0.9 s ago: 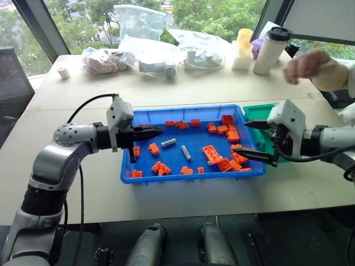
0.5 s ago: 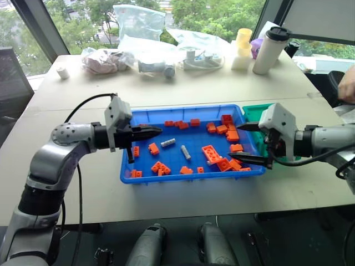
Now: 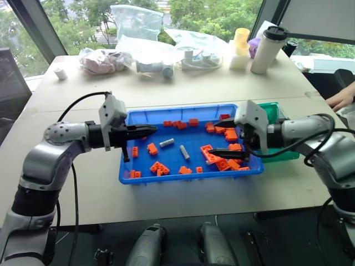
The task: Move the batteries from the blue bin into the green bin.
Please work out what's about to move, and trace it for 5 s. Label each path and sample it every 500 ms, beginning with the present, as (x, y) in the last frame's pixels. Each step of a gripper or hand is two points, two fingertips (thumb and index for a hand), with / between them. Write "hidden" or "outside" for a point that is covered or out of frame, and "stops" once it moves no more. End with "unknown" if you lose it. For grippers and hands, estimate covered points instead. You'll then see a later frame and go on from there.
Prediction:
gray battery: (167, 142) (165, 143) (164, 144) (190, 114) (247, 124) (263, 140) hidden hidden (267, 145) (266, 144) (263, 149)
gray battery: (185, 152) (182, 152) (181, 152) (184, 152) (182, 152) (181, 152) (182, 152) (183, 152) (213, 119) (258, 126) (275, 141)
left gripper: (158, 130)/(158, 128) (150, 131)/(150, 129) (147, 131)/(146, 130) (153, 132)/(152, 131) (166, 132)/(165, 130) (168, 132)/(168, 131) (166, 132)/(166, 131) (165, 133)/(165, 132) (165, 133)/(165, 131) (168, 132)/(167, 130) (170, 131)/(169, 129)
right gripper: (207, 151)/(214, 124) (172, 155)/(173, 131) (162, 154)/(163, 137) (186, 117)/(187, 112) (242, 127)/(246, 120) (230, 125)/(244, 107) (188, 148)/(201, 130) (178, 157)/(186, 144) (201, 116)/(210, 108) (254, 118)/(265, 103) (225, 124)/(244, 111)
human hand: (333, 110)/(323, 104) (330, 108)/(320, 103) (328, 108)/(319, 104) (331, 109)/(323, 104) (328, 106)/(320, 102) (326, 105)/(319, 102) (328, 107)/(320, 103) (329, 108)/(321, 103) (330, 109)/(322, 104) (335, 108)/(321, 103) (335, 108)/(321, 103)

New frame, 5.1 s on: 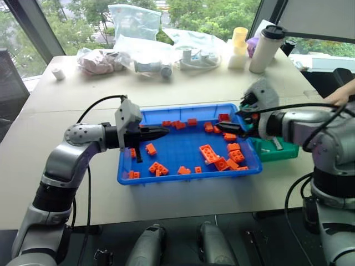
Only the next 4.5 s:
gray battery: (212, 160) hidden hidden (212, 160) (210, 160) (209, 160) (209, 152) (254, 108) (265, 126) hidden
long orange toy brick: (209, 154) (208, 154) (204, 154) (175, 141) (167, 146) (166, 148) (169, 147) stops
left gripper: (170, 131)/(170, 129) (169, 131)/(168, 130) (168, 131)/(167, 129) (166, 124)/(165, 122) (167, 122)/(167, 120) (169, 124)/(168, 122) (167, 125)/(166, 123) (169, 125)/(168, 123) (174, 127)/(173, 126) (168, 125)/(168, 123)
right gripper: (215, 125)/(235, 113) (196, 157)/(204, 140) (200, 158)/(205, 144) (172, 146)/(181, 134) (185, 156)/(188, 139) (211, 163)/(208, 141) (214, 155)/(212, 149) (248, 116)/(245, 106) (267, 129)/(270, 121) (253, 132)/(268, 109)
human hand: (335, 108)/(322, 103) (328, 107)/(321, 103) (328, 105)/(321, 102) (329, 106)/(321, 102) (327, 104)/(319, 101) (325, 103)/(317, 99) (328, 105)/(321, 102) (333, 106)/(325, 103) stops

